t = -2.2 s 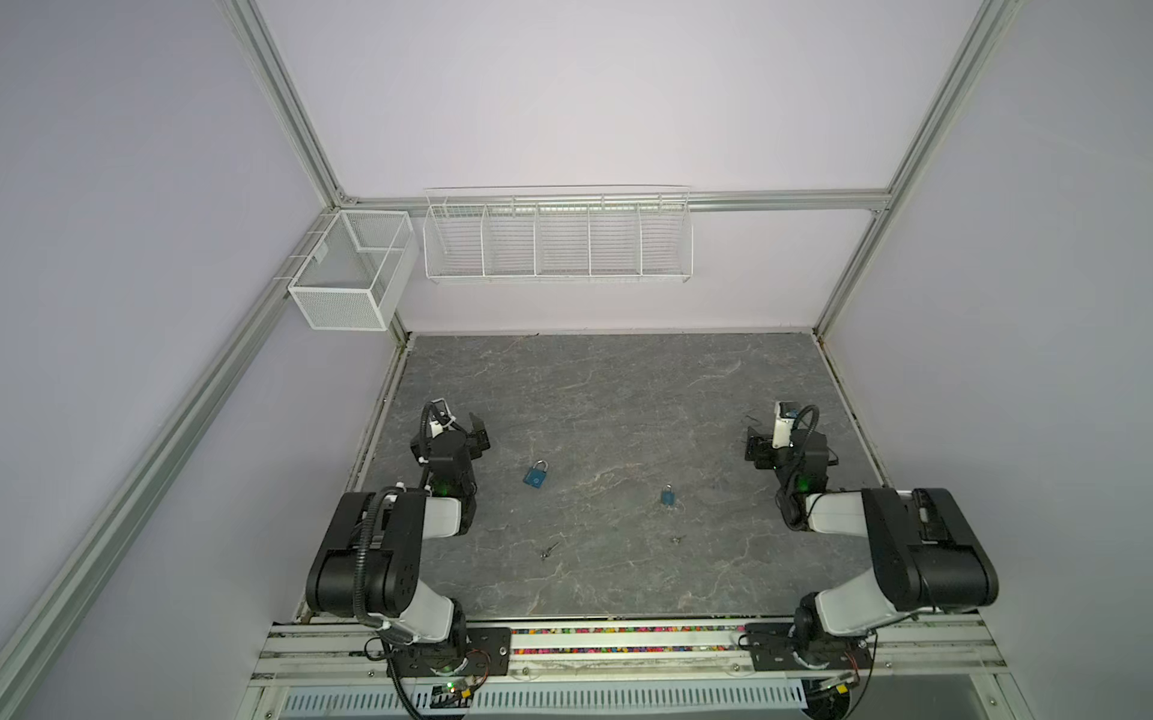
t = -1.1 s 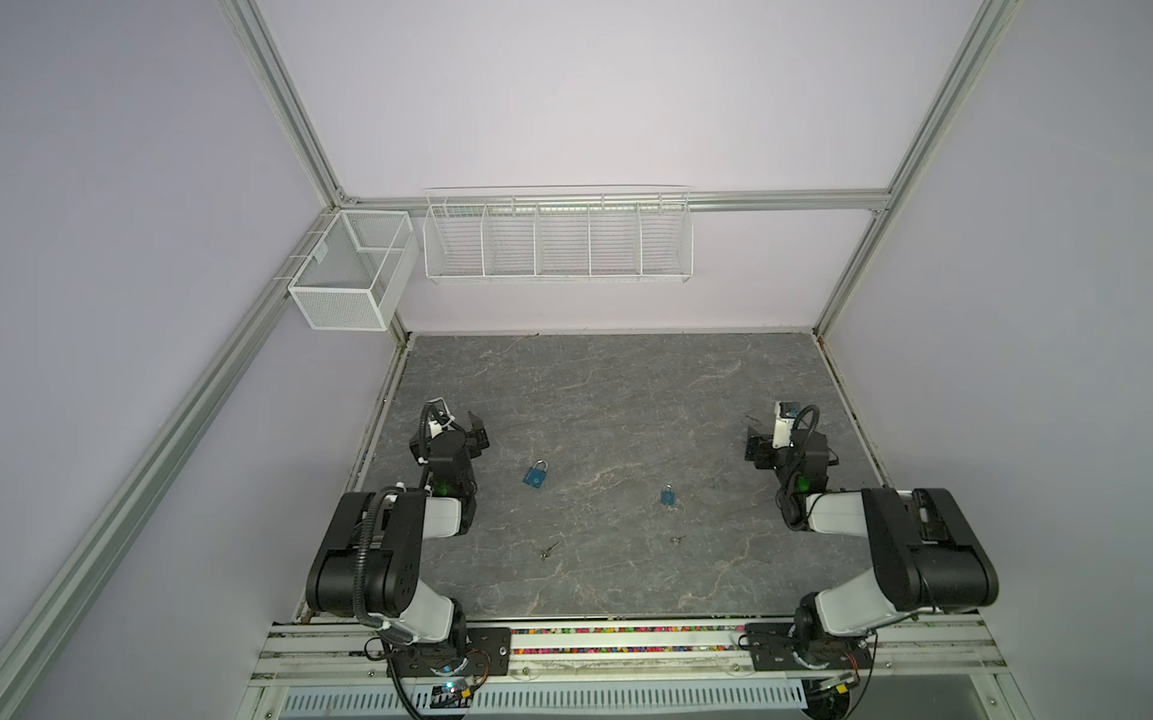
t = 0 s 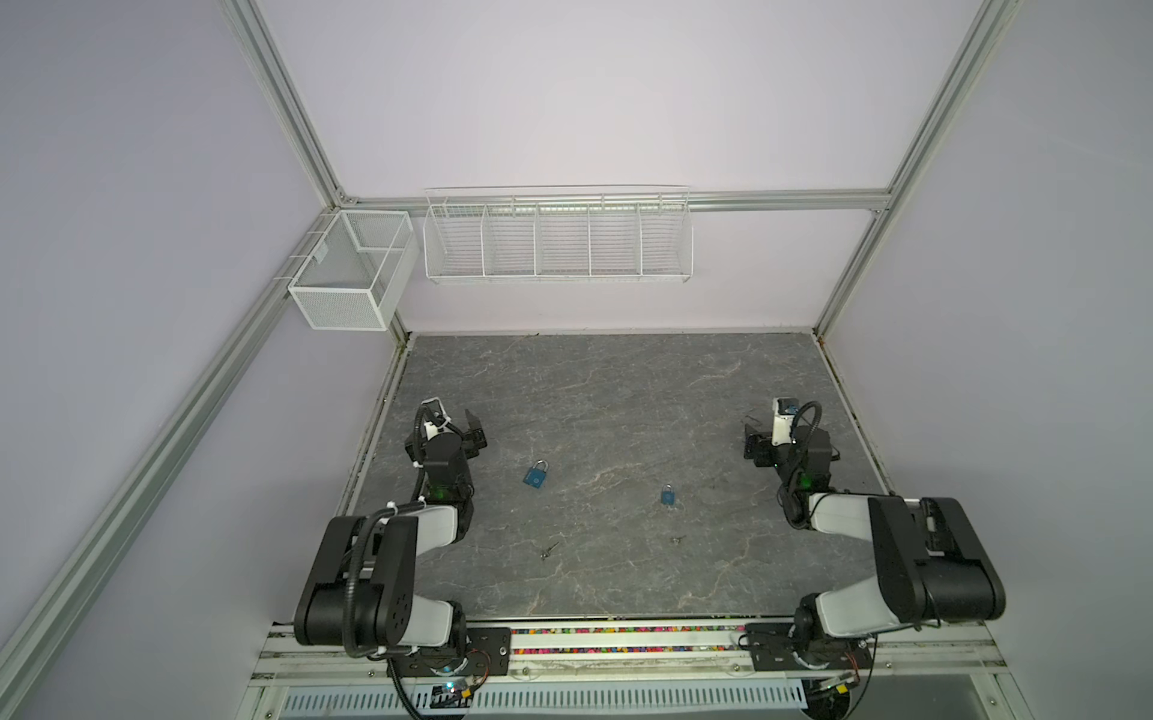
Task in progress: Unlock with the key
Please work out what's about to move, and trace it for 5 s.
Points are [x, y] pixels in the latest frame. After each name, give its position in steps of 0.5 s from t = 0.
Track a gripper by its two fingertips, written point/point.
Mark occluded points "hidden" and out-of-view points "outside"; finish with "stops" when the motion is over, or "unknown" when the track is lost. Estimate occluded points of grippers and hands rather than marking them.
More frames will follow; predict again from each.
robot's left gripper: [421, 427]/[467, 414] [403, 421]/[449, 396] [428, 434]/[465, 406] [488, 451]/[525, 432] [548, 473]/[586, 465] [559, 482]/[598, 474] [549, 488]/[588, 478] [548, 488]/[588, 480] [559, 488]/[599, 483] stops
robot's right gripper: [747, 427]/[784, 426] [756, 405]/[795, 407] [760, 418]/[794, 435] [723, 452]/[757, 463] [685, 514]/[721, 517] [663, 541]/[703, 544] [644, 535]/[684, 539] [629, 528]/[663, 526] [657, 542]/[678, 540] [665, 547]/[677, 546] [668, 545]/[677, 544]

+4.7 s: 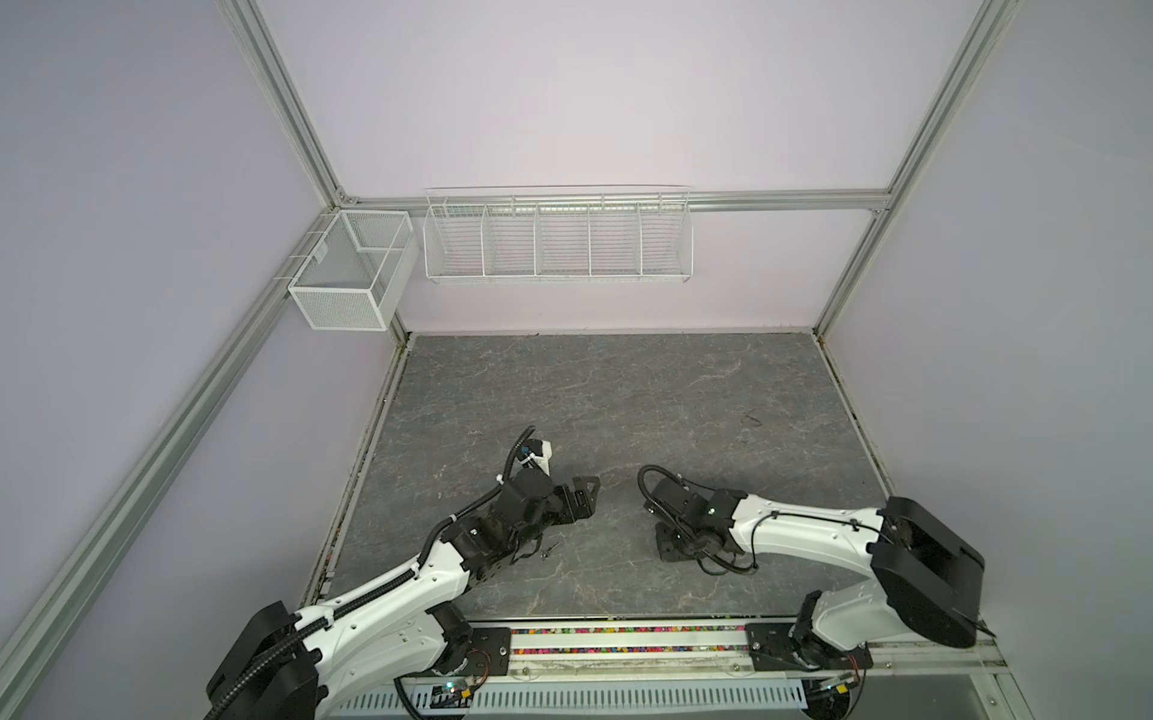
robot's left gripper: [557, 489]/[597, 482] [556, 489]/[597, 482] [557, 489]/[597, 481] [558, 487]/[596, 475] [576, 478]/[604, 461] [607, 466]/[630, 454] [620, 460]/[633, 454] [623, 459]/[630, 456] [625, 458]/[630, 456] stops
robot's right gripper: [666, 547]/[676, 546] [670, 543]/[678, 542] [669, 541]/[674, 540] [672, 537]/[674, 536] [661, 509]/[663, 508] [637, 475]/[638, 475] [630, 480]/[631, 479] stops

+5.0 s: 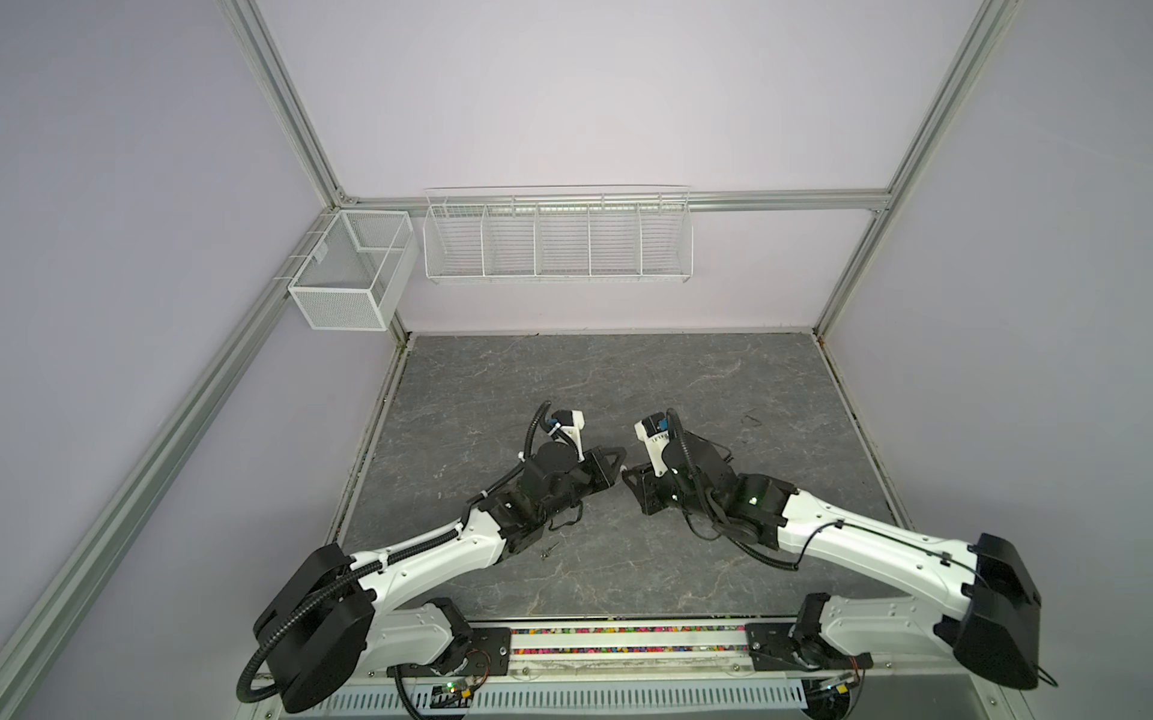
small silver key: [622, 468] [622, 446] [632, 439] [631, 438] [630, 437] [629, 437] [631, 437] [638, 435] [670, 431] [709, 447] [739, 460]
robot's left gripper: [623, 452]/[624, 452] [623, 430]/[625, 430] [641, 419]/[642, 420] [642, 418]/[643, 419] [641, 419]/[642, 420] [642, 419]/[643, 420] [642, 419]/[643, 420] [633, 410]/[649, 421] [627, 413]/[661, 418] [643, 461]/[686, 460] [651, 491]/[689, 497]
robot's right gripper: [623, 475]/[633, 471] [635, 454]/[649, 446] [636, 447]/[641, 441] [629, 442]/[632, 439] [628, 440]/[629, 438] [628, 440]/[629, 438] [630, 439]/[631, 438] [637, 435]/[637, 434] [678, 439]/[678, 439] [734, 453]/[735, 454] [741, 462]/[742, 462]

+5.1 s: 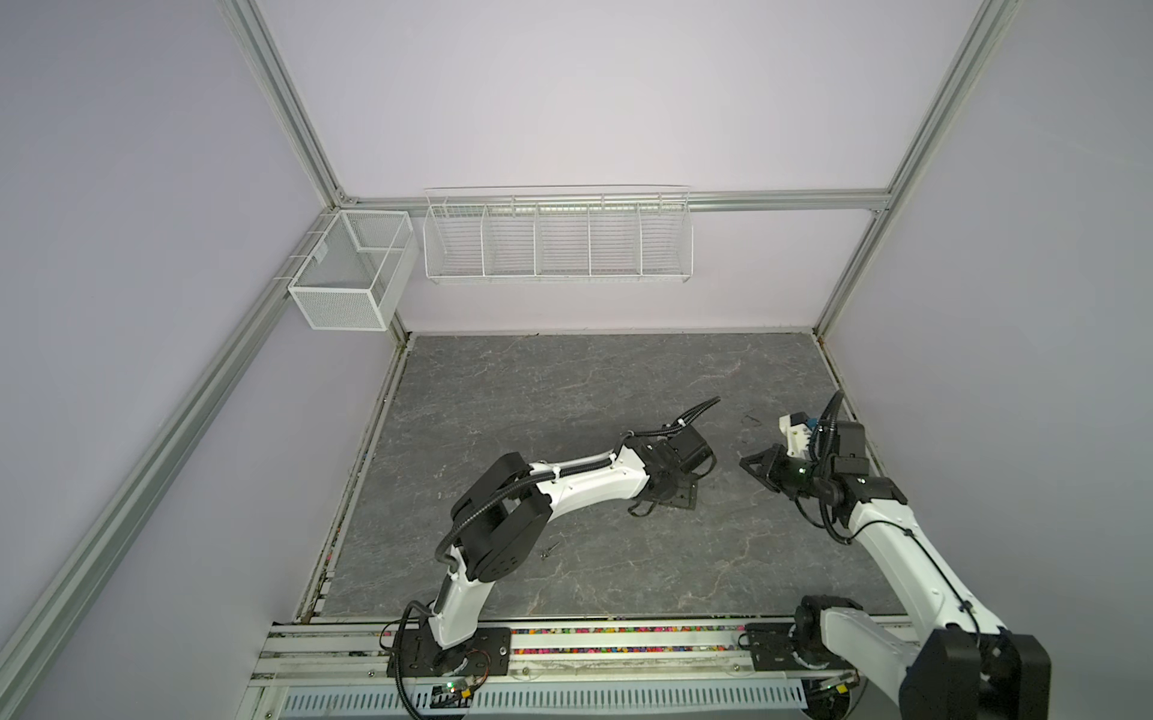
small silver key: [739, 461] [739, 461] [735, 466] [735, 466] [735, 466] [728, 467] [716, 469] [703, 471] [649, 478] [619, 472] [609, 467]
robot's left gripper: [652, 491]/[690, 497] [652, 492]/[684, 499] [645, 495]/[671, 502] [654, 495]/[671, 500] [654, 495]/[669, 499] [655, 495]/[666, 498] [652, 498]/[662, 501] [621, 475]/[631, 475] [604, 450]/[613, 447] stops
robot's right gripper: [741, 463]/[742, 463] [742, 464]/[742, 464] [739, 468]/[739, 468] [739, 468]/[739, 468] [739, 467]/[740, 468] [738, 468]/[739, 469] [740, 467]/[741, 468] [710, 474]/[711, 475] [649, 486]/[650, 487] [620, 476]/[621, 476] [611, 468]/[612, 469]

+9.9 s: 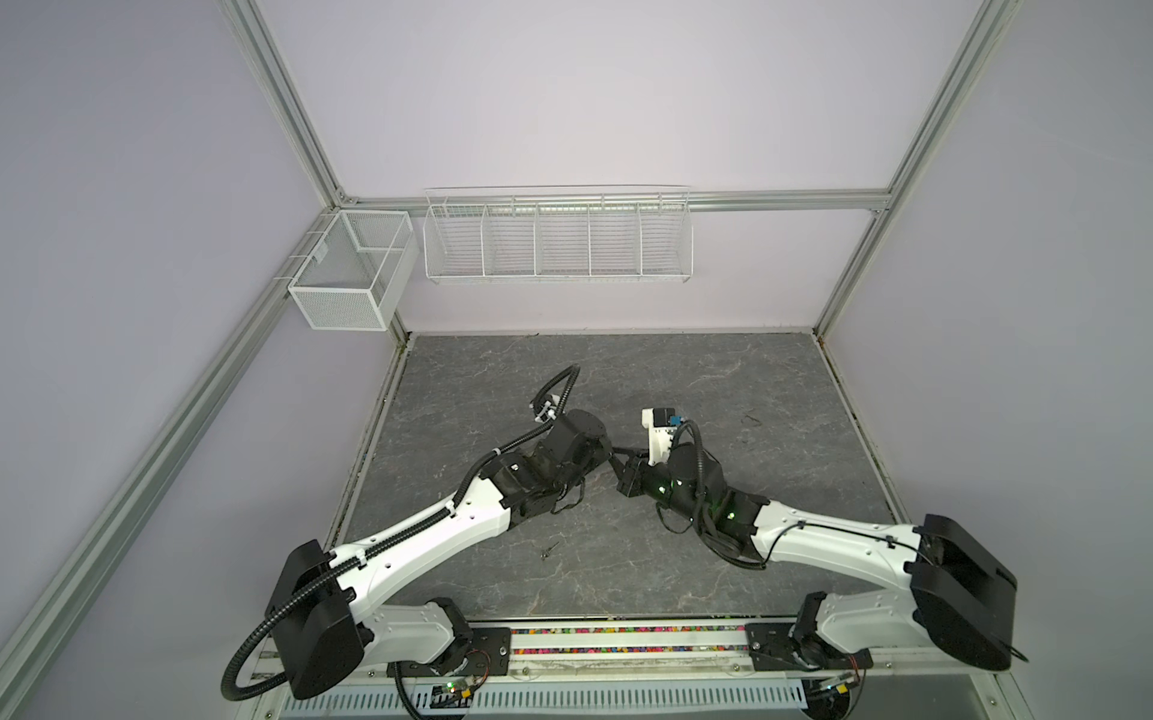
robot's left gripper: [596, 441]/[604, 435] [594, 439]/[602, 433] [590, 436]/[598, 430] [590, 436]/[598, 430] [589, 435]/[598, 429] [591, 435]/[599, 429] [589, 432]/[597, 426] [594, 429]/[600, 422] stops
robot's right gripper: [605, 450]/[606, 450] [608, 447]/[613, 446] [608, 446]/[615, 446] [601, 449]/[606, 449] [598, 446]/[603, 447] [598, 444]/[600, 444] [597, 440]/[598, 440] [600, 436]/[601, 436] stops

